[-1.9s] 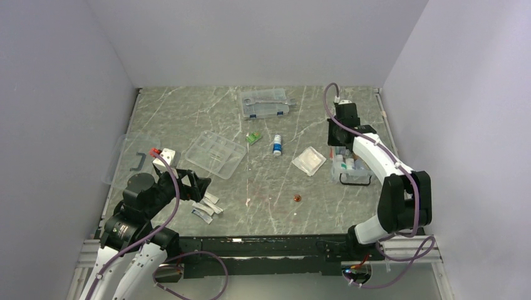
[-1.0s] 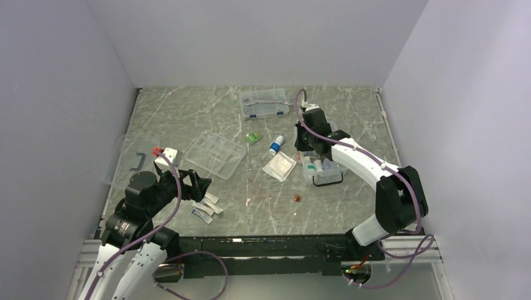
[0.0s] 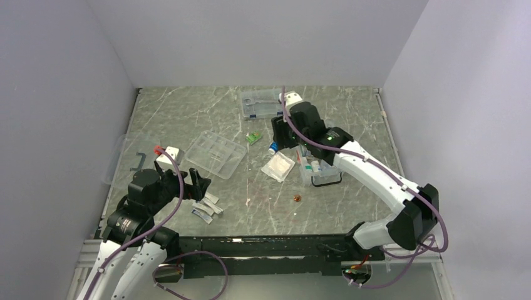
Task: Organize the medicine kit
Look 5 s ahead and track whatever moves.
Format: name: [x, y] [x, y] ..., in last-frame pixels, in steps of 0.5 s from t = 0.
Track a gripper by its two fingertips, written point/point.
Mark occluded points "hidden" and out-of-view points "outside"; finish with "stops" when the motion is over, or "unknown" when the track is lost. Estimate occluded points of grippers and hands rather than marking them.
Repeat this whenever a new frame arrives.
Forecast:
white gauze packet: [278, 167] [278, 167] [278, 167] [278, 166] [274, 162] [273, 143] [299, 127] [310, 137] [315, 143] stops
robot's right gripper: [275, 139]/[288, 133] [265, 160]/[276, 155] [269, 169]/[276, 166] [274, 169]/[274, 169] [268, 170]/[268, 170] [268, 147]/[268, 147] [294, 130]/[294, 130] [307, 133]/[308, 133] [310, 140]/[310, 140] [306, 143]/[307, 143] [306, 132]/[316, 132]

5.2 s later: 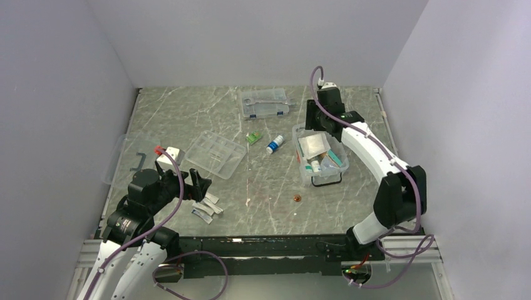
robot's right gripper: [308, 124]/[320, 124] [293, 116]/[308, 113] [258, 138]/[274, 128] [249, 139]/[272, 132] [244, 137]/[265, 136] [252, 134]/[271, 140] [258, 136]/[275, 144] [264, 140]/[281, 148] [267, 143]/[280, 150] [268, 146]/[273, 148] [271, 147]/[272, 148]

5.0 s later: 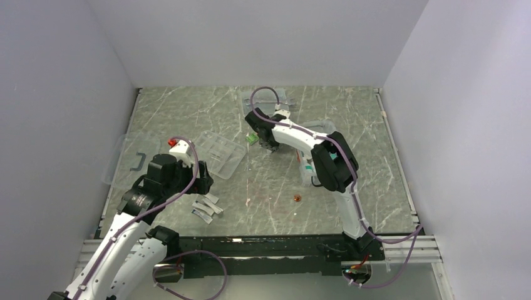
white bottle with blue label: [275, 143] [280, 130] [285, 117] hidden hidden hidden hidden [304, 151] stops
robot's right gripper: [271, 147]/[272, 147] [264, 130]/[264, 130] [285, 120]/[286, 120] [309, 142]/[310, 142] [310, 157]/[311, 157] [304, 158]/[308, 157] [303, 153]/[313, 152] [310, 129]/[324, 128] [302, 116]/[318, 115] [265, 126]/[280, 122] [246, 141]/[261, 138]

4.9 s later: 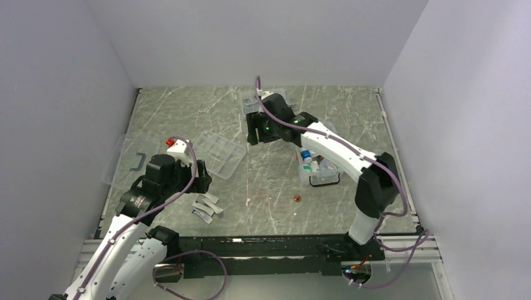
small green packet: [254, 138] hidden [254, 138] [254, 138] [254, 138] [254, 138] [253, 138] [253, 139] [255, 140] [256, 143] [242, 148]
robot's right gripper: [248, 140]/[264, 136] [238, 151]/[253, 148] [238, 132]/[260, 136] [241, 130]/[262, 138] [242, 134]/[262, 143] [246, 134]/[265, 143] [247, 134]/[261, 140] [250, 134]/[258, 137] [251, 136]/[258, 138] [254, 137]/[260, 138] [239, 142]/[246, 143]

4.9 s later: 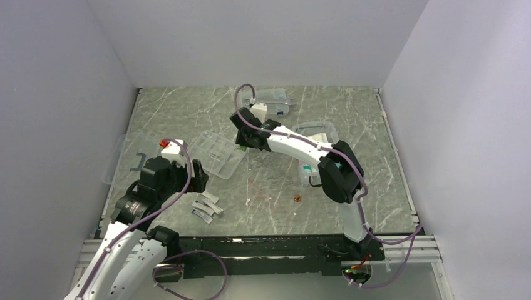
small green packet: [244, 147] [230, 161] [228, 167] [227, 169] [227, 169] [228, 168] [229, 167] [229, 167] [231, 168] [237, 174] [242, 185]
clear divided tray: [216, 154] [216, 154] [216, 154] [217, 155] [217, 155] [217, 155] [217, 155] [217, 155] [219, 156] [227, 162] [234, 170]
robot's right gripper: [241, 140]/[248, 141] [230, 153]/[237, 155] [227, 160]/[234, 163] [225, 162]/[234, 165] [219, 158]/[233, 162] [225, 153]/[234, 154] [236, 149]/[236, 149] [234, 151]/[235, 151] [240, 158]/[240, 158] [246, 164]/[247, 164] [253, 178]/[253, 178]

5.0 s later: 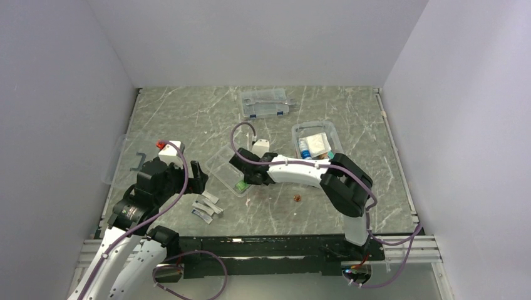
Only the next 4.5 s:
small green packet: [242, 186] [243, 184] [243, 184] [243, 184] [243, 183] [238, 181] [248, 190] stops
clear divided tray: [235, 171] [236, 169] [236, 169] [236, 169] [237, 168] [239, 166] [253, 174] [257, 177] stops
robot's right gripper: [253, 178]/[253, 178] [258, 161]/[258, 161] [259, 153]/[267, 151] [251, 159]/[257, 156] [252, 159]/[256, 158] [259, 161]/[259, 161] [274, 174]/[275, 174] [272, 179]/[284, 178] [285, 183]/[298, 183] [295, 195]/[309, 196]

